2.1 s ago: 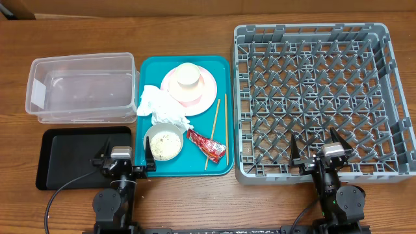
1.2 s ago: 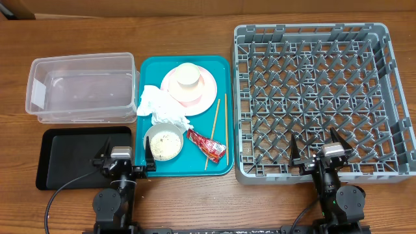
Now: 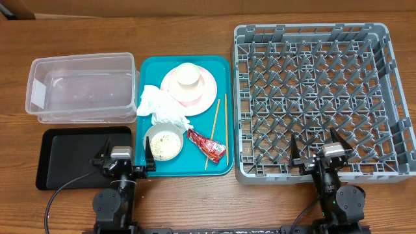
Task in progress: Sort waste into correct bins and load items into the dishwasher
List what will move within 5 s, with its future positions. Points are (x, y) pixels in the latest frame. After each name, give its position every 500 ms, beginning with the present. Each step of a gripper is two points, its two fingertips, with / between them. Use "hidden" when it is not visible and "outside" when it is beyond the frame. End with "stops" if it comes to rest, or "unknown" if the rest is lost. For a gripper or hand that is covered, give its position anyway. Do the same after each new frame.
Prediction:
robot's left gripper: (111, 137)/(147, 137) (111, 137)/(147, 137) (111, 137)/(147, 137) (111, 137)/(147, 137) (111, 137)/(147, 137) (122, 143)/(155, 145) (125, 131)/(159, 128) (140, 120)/(158, 114) (146, 109)/(165, 101) (151, 116)/(168, 107) (156, 115)/(171, 107)

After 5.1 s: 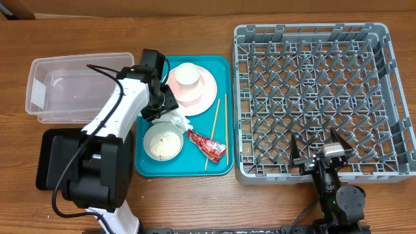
crumpled white napkin: (164, 109) (166, 110) (166, 110) (166, 110) (153, 95) (119, 70) (97, 84) (96, 86) (95, 89) stops
robot's left gripper: (158, 115)/(173, 107) (161, 116)/(175, 109) (160, 117)/(172, 111) (164, 115)/(166, 114) (155, 86)/(155, 86) (97, 69)/(97, 69) (86, 79)/(86, 79) (90, 89)/(95, 84) (88, 82)/(105, 65) (161, 93)/(171, 89) (193, 133)/(207, 131)

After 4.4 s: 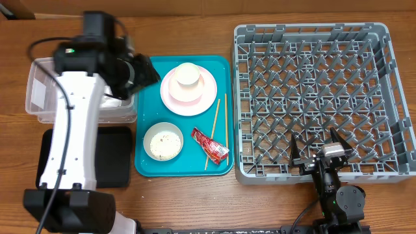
red snack wrapper: (211, 146) (211, 146) (211, 146) (211, 146) (211, 146) (211, 146) (211, 146) (211, 146) (211, 146) (210, 147) (206, 132)
robot's left gripper: (145, 88)/(161, 80) (194, 124)/(204, 123) (200, 144)/(212, 140) (205, 149)/(214, 146) (201, 154)/(212, 149) (203, 153)/(210, 150) (202, 151)/(208, 148) (203, 151)/(207, 149) (202, 151)/(207, 149) (204, 150)/(205, 150) (203, 146)/(203, 146)

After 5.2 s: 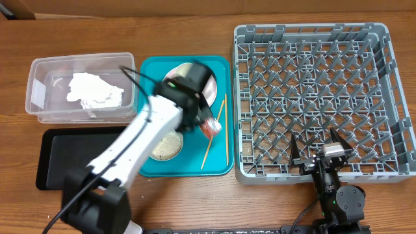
red snack wrapper: (203, 121) (147, 103) (103, 89) stops
robot's left gripper: (195, 119)/(195, 119) (120, 89)/(120, 89) (95, 93)/(96, 93) (97, 91)/(104, 83) (142, 105)/(147, 103) (184, 143)/(188, 143) (179, 142)/(183, 142) (180, 141)/(186, 141) (181, 141)/(186, 140) (182, 142)/(184, 142) (182, 143)/(182, 143)

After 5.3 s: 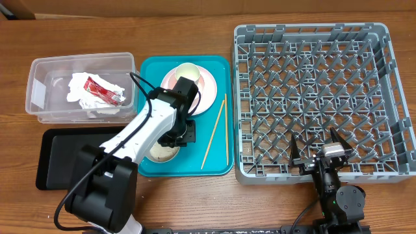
small grey bowl: (161, 144) (164, 141) (140, 140) (112, 137) (92, 134) (90, 133) (81, 130) (84, 129) (87, 129) (94, 129) (116, 130)
white rice: (163, 146) (166, 144) (141, 143) (113, 145) (93, 151) (95, 161) (91, 161) stops
robot's left gripper: (181, 144)/(181, 144) (184, 143)/(184, 143) (164, 134)/(164, 134) (111, 124)/(111, 124) (96, 125)/(96, 125) (85, 131)/(85, 131) (79, 129)/(79, 129) (79, 128)/(79, 128) (82, 130)/(82, 130) (89, 128)/(89, 128) (119, 128)/(119, 128)

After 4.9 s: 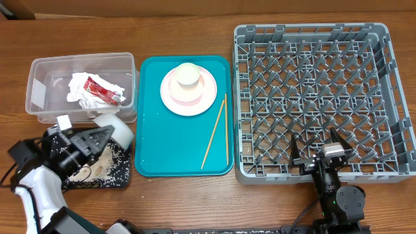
small grey bowl: (114, 131) (121, 127) (151, 134) (159, 136) (166, 138) stops
robot's left gripper: (113, 127)/(113, 127) (127, 121)/(127, 121) (165, 130)/(165, 130) (184, 143)/(184, 143) (182, 140)/(189, 139) (184, 115)/(196, 113) (157, 98)/(191, 94) (153, 98)/(188, 94) stops
robot's right gripper: (293, 136)/(329, 129) (293, 136)/(329, 129) (293, 136)/(329, 129) (293, 136)/(329, 129) (293, 136)/(329, 129) (293, 136)/(329, 129) (293, 136)/(329, 129) (286, 137)/(323, 123) (292, 131)/(329, 114) (242, 96)/(266, 74) (203, 114)/(220, 97)

